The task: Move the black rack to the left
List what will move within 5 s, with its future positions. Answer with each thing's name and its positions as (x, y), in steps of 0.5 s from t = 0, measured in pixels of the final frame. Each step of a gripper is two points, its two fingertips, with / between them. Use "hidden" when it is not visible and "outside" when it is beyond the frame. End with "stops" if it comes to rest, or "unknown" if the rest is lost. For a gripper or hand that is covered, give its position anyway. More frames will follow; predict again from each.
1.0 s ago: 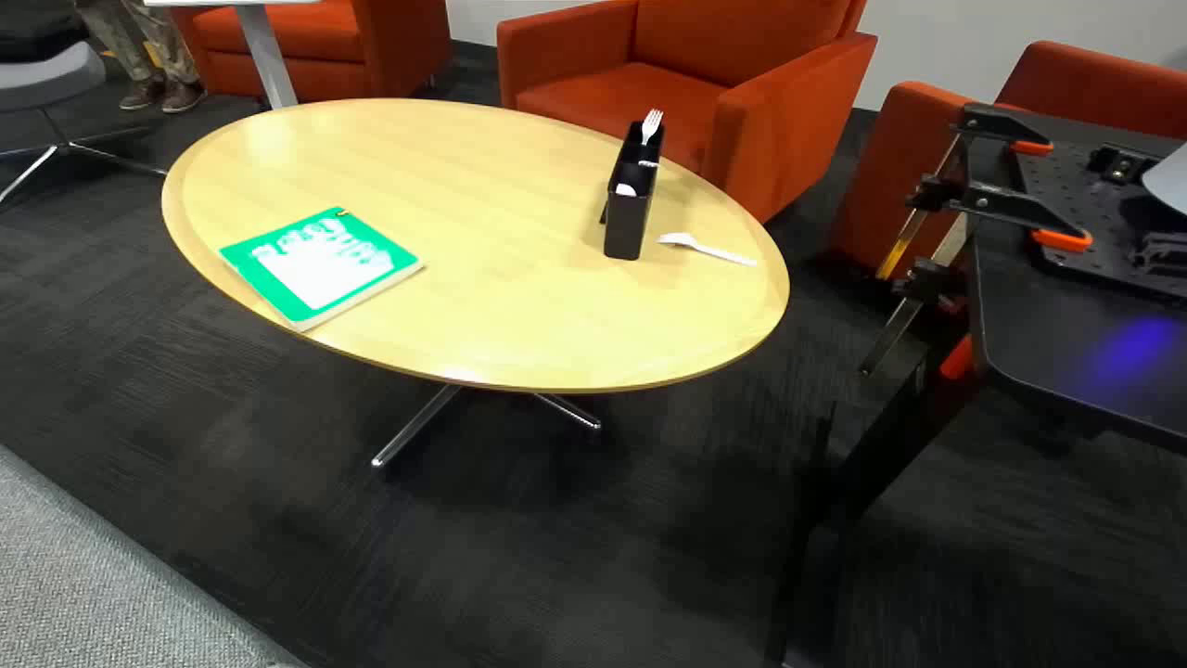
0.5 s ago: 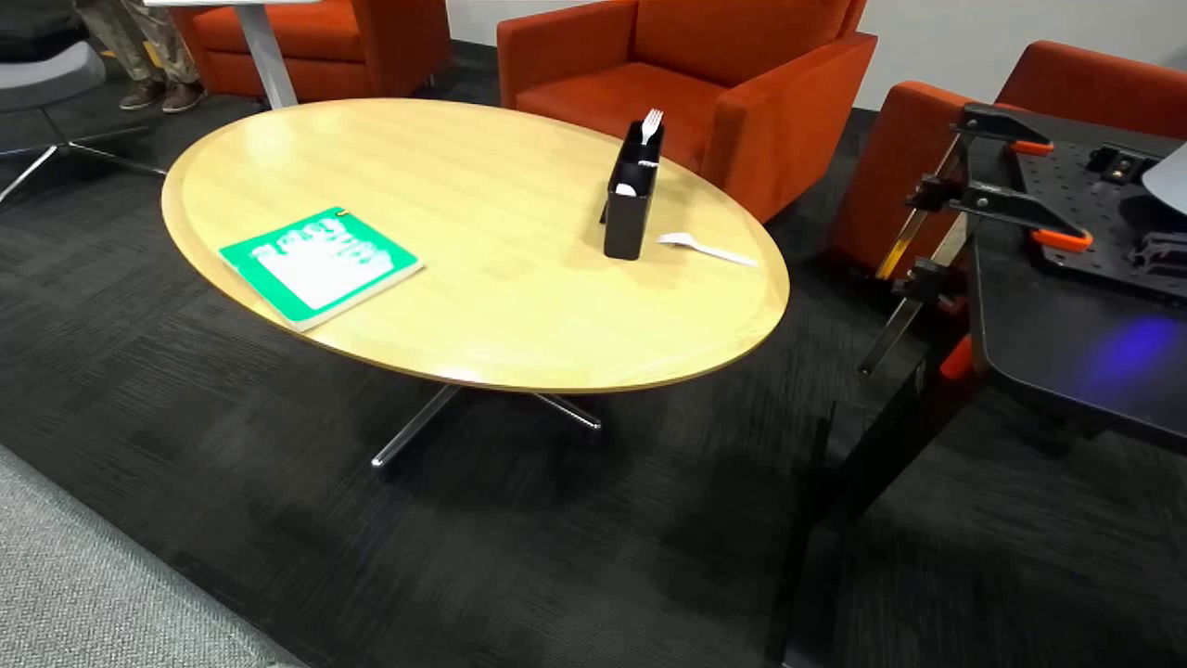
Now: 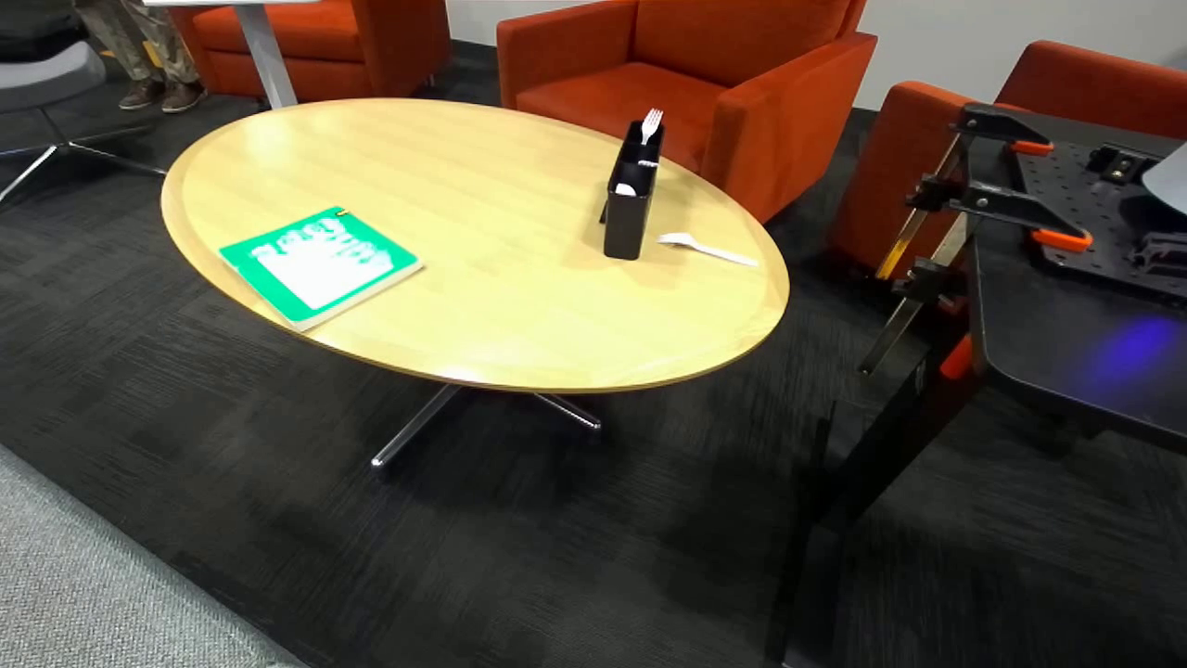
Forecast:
black utensil rack: (632, 189) (632, 189) (632, 189) (632, 189) (632, 189) (632, 189) (632, 189) (632, 190) (632, 191) (628, 196) (614, 211)
black robot gripper: outside outside outside outside (655, 83)/(720, 87) (645, 119)/(706, 122) (640, 141)/(695, 143) (640, 150)/(678, 151) (640, 158)/(661, 158) (635, 166)/(644, 166) (621, 175)/(629, 175)

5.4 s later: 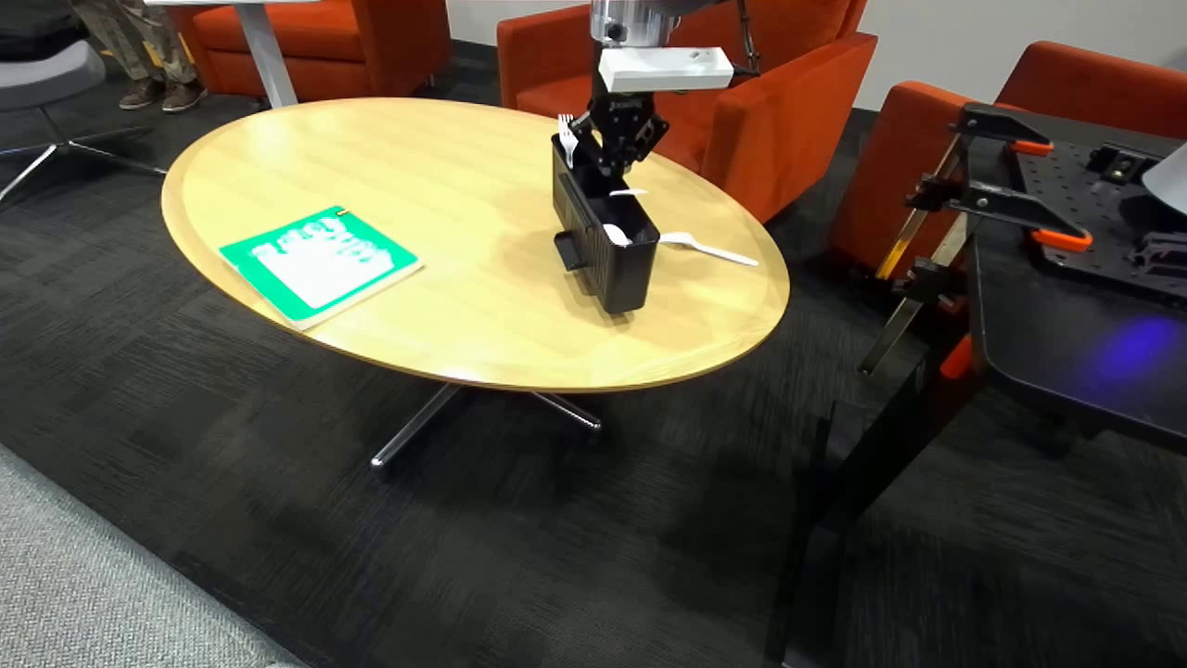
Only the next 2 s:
black utensil rack: (603, 223) (607, 239) (611, 256) stops
black robot gripper: (610, 182)/(618, 182) (611, 198)/(618, 197) (612, 215)/(619, 213) (604, 204)/(635, 198) (595, 189)/(652, 179)

